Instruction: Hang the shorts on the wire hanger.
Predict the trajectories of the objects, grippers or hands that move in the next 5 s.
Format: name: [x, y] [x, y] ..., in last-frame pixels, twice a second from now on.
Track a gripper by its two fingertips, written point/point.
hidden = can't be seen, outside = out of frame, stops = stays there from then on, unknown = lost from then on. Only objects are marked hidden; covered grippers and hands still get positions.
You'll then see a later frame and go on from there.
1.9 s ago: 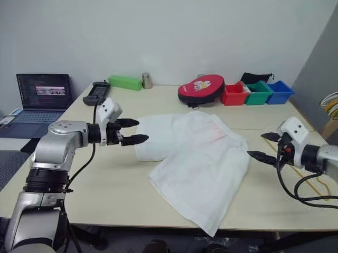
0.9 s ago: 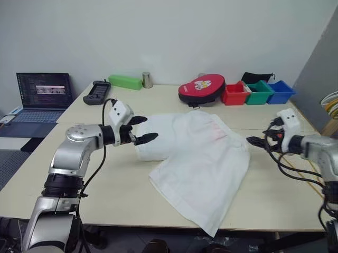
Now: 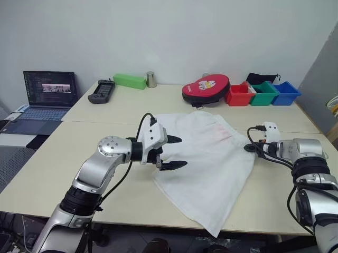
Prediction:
white shorts: [200, 162] [202, 169] [197, 171] [192, 174] [193, 174] [193, 174] [189, 171] [179, 157] [177, 154] [181, 155] [186, 155]
yellow wire hanger: [304, 166] [305, 167] [300, 164] [295, 161] [296, 161] [296, 162] [295, 161] [294, 161] [294, 161] [300, 165] [307, 169]
left gripper: [182, 140]/[187, 163] [177, 140]/[183, 162] [167, 142]/[173, 163] [157, 145]/[163, 164] [151, 161]/[156, 180] [150, 169]/[154, 184] [146, 159]/[150, 164] [150, 131]/[151, 133] [142, 129]/[142, 138] [135, 156]/[136, 170] [138, 169]/[139, 185]
right gripper: [245, 146]/[243, 148] [258, 162]/[256, 164] [265, 158]/[256, 163] [272, 155]/[256, 163] [237, 159]/[230, 178] [221, 161]/[218, 186] [224, 160]/[220, 184] [226, 158]/[221, 180] [224, 158]/[219, 181] [229, 161]/[230, 184] [230, 166]/[234, 188]

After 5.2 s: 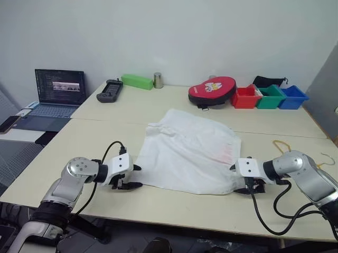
white shorts: [187, 155] [188, 152] [192, 157] [196, 163] [199, 164] [191, 164] [186, 164] [186, 164] [185, 164] [185, 164] [188, 164]
yellow wire hanger: [309, 170] [308, 169] [305, 168] [301, 166] [304, 167] [295, 162] [288, 159] [289, 158] [285, 151] [256, 124] [229, 104]
left gripper: [142, 169]/[143, 184] [144, 172]/[144, 176] [147, 179]/[147, 186] [151, 189]/[149, 198] [168, 168]/[164, 196] [207, 145]/[209, 173] [215, 147]/[217, 174] [215, 144]/[217, 171] [209, 135]/[212, 161] [181, 101]/[185, 122] [167, 93]/[173, 111]
right gripper: [229, 169]/[233, 191] [235, 177]/[234, 183] [242, 184]/[243, 191] [250, 192]/[252, 202] [254, 167]/[248, 187] [312, 171]/[292, 176] [321, 175]/[306, 177] [312, 177]/[309, 179] [307, 170]/[305, 173] [286, 135]/[285, 138] [267, 103]/[265, 106]

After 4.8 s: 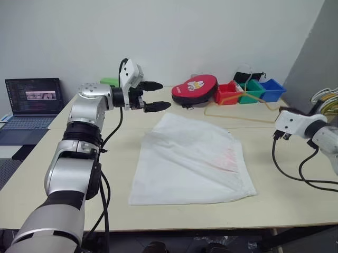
yellow wire hanger: [243, 104] [208, 104] [200, 101] [199, 105] [200, 119] [208, 125] [210, 128] [212, 128] [221, 124] [256, 145] [281, 169]
left gripper: [163, 86]/[171, 104] [173, 102]/[176, 121] [175, 115]/[177, 129] [176, 119]/[177, 124] [175, 122]/[176, 125] [183, 118]/[183, 121] [187, 120]/[187, 123] [188, 120]/[188, 123] [190, 113]/[190, 127] [190, 122]/[192, 145] [189, 130]/[194, 155]
right gripper: [280, 108]/[279, 111] [247, 96]/[245, 99] [238, 92]/[237, 95] [237, 93]/[235, 96] [241, 107]/[238, 121] [240, 112]/[234, 134] [238, 115]/[235, 132] [238, 124]/[238, 129] [247, 133]/[246, 136] [273, 171]/[272, 173] [290, 202]/[289, 205]

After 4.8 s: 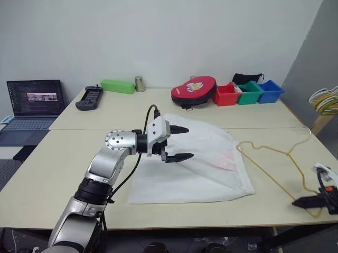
white shorts: [187, 164] [187, 163] [187, 163] [185, 163] [180, 163] [181, 162] [180, 161] [183, 153] [179, 149] [172, 147] [169, 149]
yellow wire hanger: [283, 168] [279, 170] [275, 173] [266, 172] [250, 169] [244, 157] [245, 153] [236, 132] [215, 116] [199, 111] [191, 115]
left gripper: [189, 130]/[194, 155] [188, 130]/[193, 155] [187, 131]/[192, 155] [186, 130]/[191, 155] [185, 130]/[189, 154] [184, 129]/[188, 154] [183, 129]/[187, 153] [180, 117]/[184, 143] [165, 80]/[171, 105] [171, 89]/[171, 114] [172, 97]/[170, 118]
right gripper: [293, 201]/[292, 203] [287, 204]/[285, 206] [280, 207]/[279, 209] [269, 205]/[268, 207] [253, 200]/[251, 202] [240, 180]/[239, 182] [240, 172]/[239, 173] [236, 152]/[235, 154] [234, 137]/[233, 139] [224, 126]/[223, 129] [220, 120]/[219, 124]

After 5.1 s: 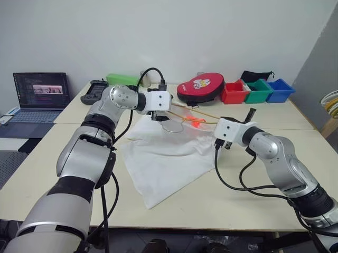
white shorts: [169, 149] [168, 149] [167, 152] [164, 154] [164, 155] [164, 155] [164, 155] [164, 156] [165, 157] [165, 157] [168, 159]
yellow wire hanger: [189, 116] [189, 114] [190, 119] [181, 128] [182, 125] [182, 122] [182, 121] [177, 125] [172, 133] [174, 131] [178, 136]
left gripper: [172, 98]/[170, 119] [171, 104]/[171, 108] [169, 111]/[169, 115] [159, 122]/[159, 125] [157, 122]/[157, 125] [156, 122]/[156, 126] [156, 122]/[156, 126] [154, 127]/[154, 131] [151, 134]/[152, 138] [151, 129]/[151, 133] [154, 133]/[154, 136]
right gripper: [219, 119]/[218, 122] [218, 118]/[217, 121] [231, 116]/[223, 129] [247, 112]/[232, 131] [232, 132]/[220, 146] [219, 142]/[210, 152] [211, 145]/[206, 150] [210, 144]/[207, 147] [212, 144]/[210, 146] [212, 139]/[210, 141] [217, 143]/[214, 146]

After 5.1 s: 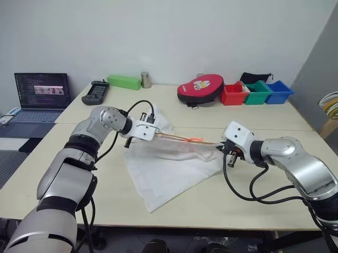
white shorts: [168, 159] [169, 159] [174, 159] [180, 160] [184, 160] [187, 159] [187, 159] [188, 158] [190, 159] [212, 152] [266, 155]
yellow wire hanger: [178, 138] [177, 137] [180, 134] [183, 131] [185, 129] [184, 130] [185, 128] [189, 123] [203, 120] [248, 120] [319, 137]
left gripper: [155, 134]/[155, 137] [154, 133]/[154, 136] [161, 129]/[161, 132] [169, 126]/[168, 129] [174, 124]/[173, 127] [171, 125]/[171, 128] [172, 120]/[170, 129] [169, 111]/[166, 131] [166, 81]/[169, 109] [184, 112]/[190, 134] [231, 96]/[238, 125]
right gripper: [218, 145]/[215, 148] [218, 137]/[214, 141] [219, 136]/[213, 145] [221, 134]/[213, 150] [219, 133]/[212, 153] [212, 133]/[211, 140] [212, 136]/[211, 139] [217, 138]/[216, 141] [227, 141]/[226, 144] [245, 154]/[244, 158] [306, 169]/[305, 172]

